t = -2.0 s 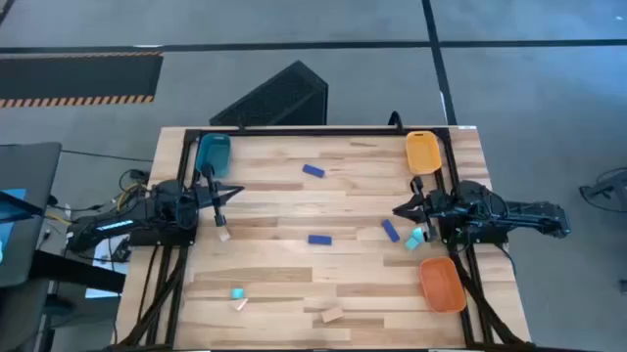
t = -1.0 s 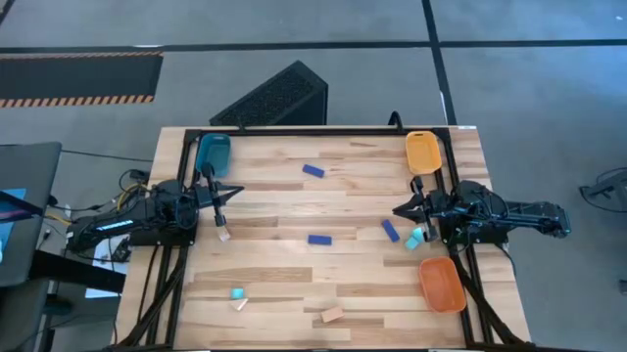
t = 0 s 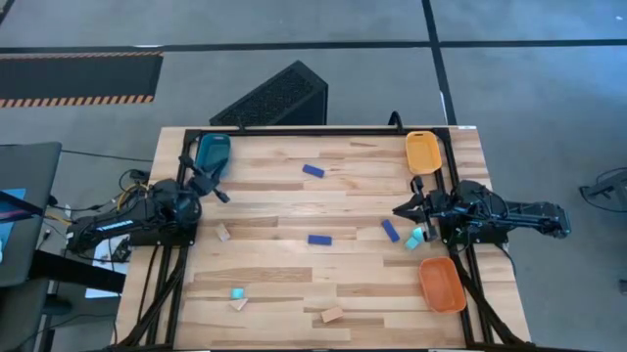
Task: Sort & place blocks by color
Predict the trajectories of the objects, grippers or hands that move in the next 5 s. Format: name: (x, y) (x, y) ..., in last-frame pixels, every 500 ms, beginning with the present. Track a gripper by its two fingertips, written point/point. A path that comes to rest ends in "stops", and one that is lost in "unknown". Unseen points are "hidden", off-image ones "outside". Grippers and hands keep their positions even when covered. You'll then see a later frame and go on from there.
robot's left gripper: (229, 160)/(229, 160) (228, 159)/(228, 159) (240, 175)/(240, 175) (249, 170)/(251, 175) (270, 163)/(276, 168) (299, 162)/(306, 169) (314, 168)/(319, 177) (313, 167)/(315, 176) (310, 158)/(311, 168) (313, 164)/(313, 173) (315, 163)/(313, 171)
robot's right gripper: (394, 214)/(393, 211) (407, 175)/(406, 173) (405, 159)/(403, 159) (383, 145)/(385, 144) (403, 155)/(408, 154) (400, 174)/(413, 169) (392, 179)/(404, 171) (385, 204)/(396, 196) (379, 212)/(389, 203) (376, 212)/(386, 204) (377, 216)/(387, 208)

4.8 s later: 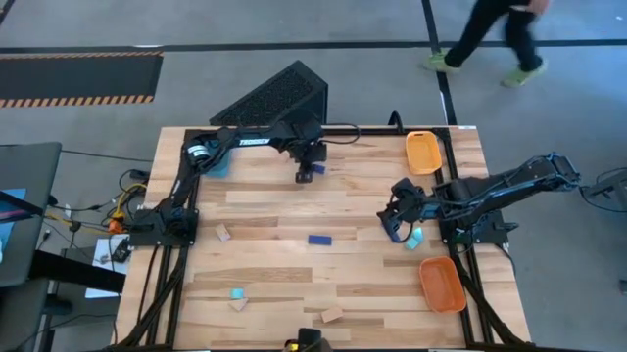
blue rectangular block: (315, 168) (313, 169) (311, 170) (310, 170) (298, 164) (282, 158) hidden hidden hidden hidden hidden
robot's left gripper: (315, 162)/(314, 171) (312, 164)/(311, 170) (306, 167)/(305, 173) (305, 167)/(304, 175) (298, 172)/(298, 174) (244, 155)/(245, 157) (214, 162)/(217, 164) (215, 159)/(226, 165) (266, 171)/(271, 179) (286, 195)/(288, 206) (277, 197)/(280, 207)
robot's right gripper: (376, 215)/(387, 207) (377, 216)/(387, 208) (376, 217)/(386, 209) (375, 217)/(385, 209) (375, 208)/(383, 203) (372, 197)/(379, 194) (365, 180)/(371, 178) (377, 192)/(386, 189) (389, 225)/(399, 220) (388, 238)/(400, 230) (384, 243)/(391, 238)

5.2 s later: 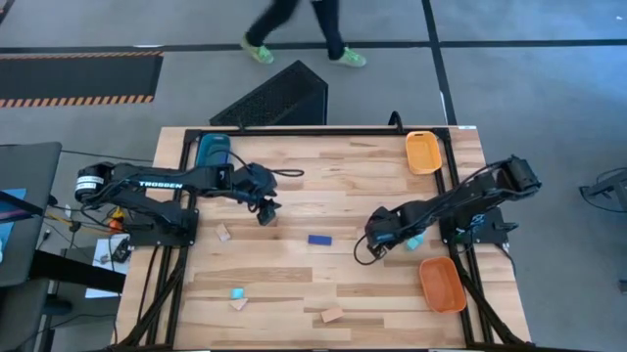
blue rectangular block: hidden (351, 215) (341, 198) (342, 199) (331, 192) (306, 173) (281, 154) hidden hidden hidden hidden
robot's left gripper: (277, 196)/(280, 205) (305, 195)/(309, 201) (328, 190)/(331, 195) (335, 186)/(338, 191) (334, 191)/(336, 192) (331, 187)/(332, 187) (279, 153)/(280, 154) (226, 151)/(228, 152) (206, 154)/(208, 154) (208, 159)/(213, 160) (212, 152)/(221, 154)
robot's right gripper: (385, 241)/(388, 238) (350, 223)/(353, 219) (340, 204)/(343, 201) (338, 205)/(341, 200) (337, 202)/(339, 197) (336, 202)/(341, 193) (367, 185)/(378, 176) (363, 194)/(372, 188) (351, 204)/(359, 198) (349, 212)/(356, 206) (360, 207)/(366, 201)

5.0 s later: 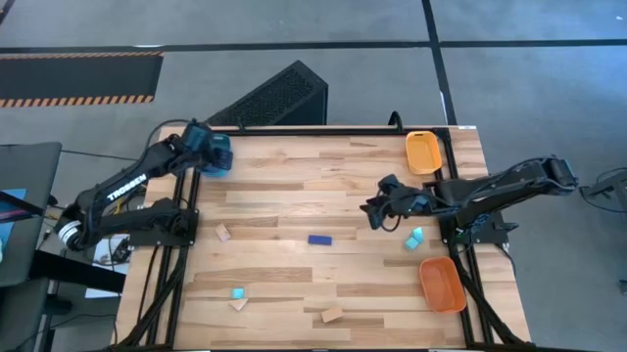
blue rectangular block: (319, 240) (319, 240) (319, 240) (319, 240) (319, 240) (319, 240) (319, 240) (319, 240) (323, 227) (324, 220) (325, 213)
robot's left gripper: (212, 152)/(221, 154) (248, 144)/(255, 148) (279, 177)/(281, 187) (303, 219)/(304, 229) (311, 239)/(313, 248) (298, 240)/(300, 250) (276, 234)/(279, 246) (270, 233)/(275, 247) (284, 218)/(292, 226) (314, 209)/(318, 214) (318, 209)/(321, 212)
robot's right gripper: (360, 207)/(366, 201) (372, 216)/(380, 211) (386, 250)/(394, 246) (400, 269)/(410, 261) (410, 278)/(420, 267) (353, 253)/(358, 241) (324, 250)/(326, 236) (324, 247)/(325, 238) (326, 233)/(327, 227) (327, 223)/(329, 216) (325, 220)/(327, 213)

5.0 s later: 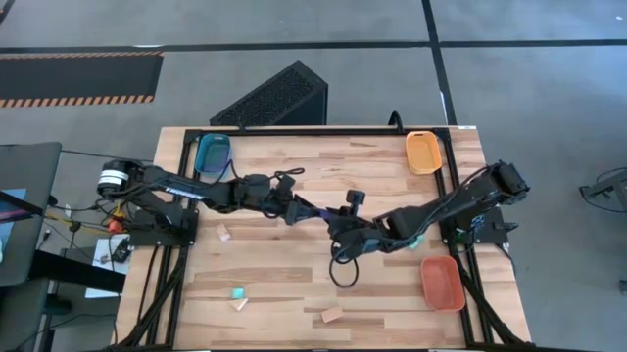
blue rectangular block: (325, 213) (312, 201) (263, 162) hidden (213, 167) stops
robot's left gripper: (318, 209)/(321, 212) (316, 203)/(317, 204) (240, 151)/(242, 152) (205, 147)/(211, 147) (226, 155)/(233, 157) (261, 174)/(268, 178) (271, 214)/(277, 221) (284, 259)/(286, 268) (288, 263)/(290, 273) (288, 267)/(288, 279) (287, 268)/(286, 286)
robot's right gripper: (325, 220)/(327, 213) (324, 219)/(329, 205) (335, 208)/(345, 198) (335, 214)/(344, 204) (339, 230)/(348, 221) (329, 266)/(334, 255) (323, 284)/(325, 275) (343, 302)/(346, 293) (352, 299)/(355, 288) (338, 320)/(334, 302) (337, 325)/(332, 305)

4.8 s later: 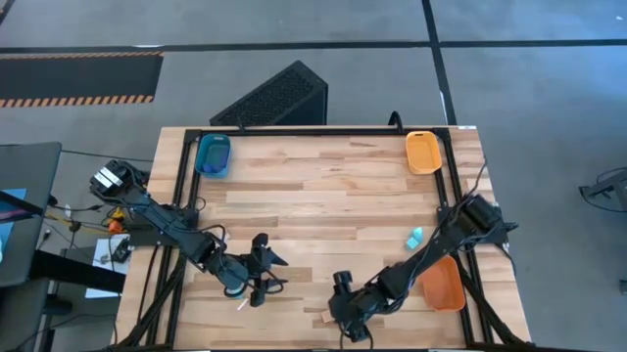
robot's left gripper: (288, 265)/(288, 280) (287, 267)/(286, 285) (289, 256)/(290, 273) (301, 244)/(304, 260) (319, 231)/(321, 249) (319, 221)/(324, 239) (318, 217)/(324, 236) (299, 239)/(304, 256) (252, 225)/(263, 238) (223, 224)/(235, 234) (222, 217)/(236, 219)
robot's right gripper: (336, 324)/(331, 304) (338, 324)/(334, 305) (325, 308)/(325, 307) (352, 273)/(352, 273) (351, 282)/(352, 282) (348, 296)/(349, 287) (341, 311)/(342, 296) (340, 320)/(337, 302) (325, 293)/(325, 276) (302, 248)/(311, 237) (336, 213)/(346, 202)

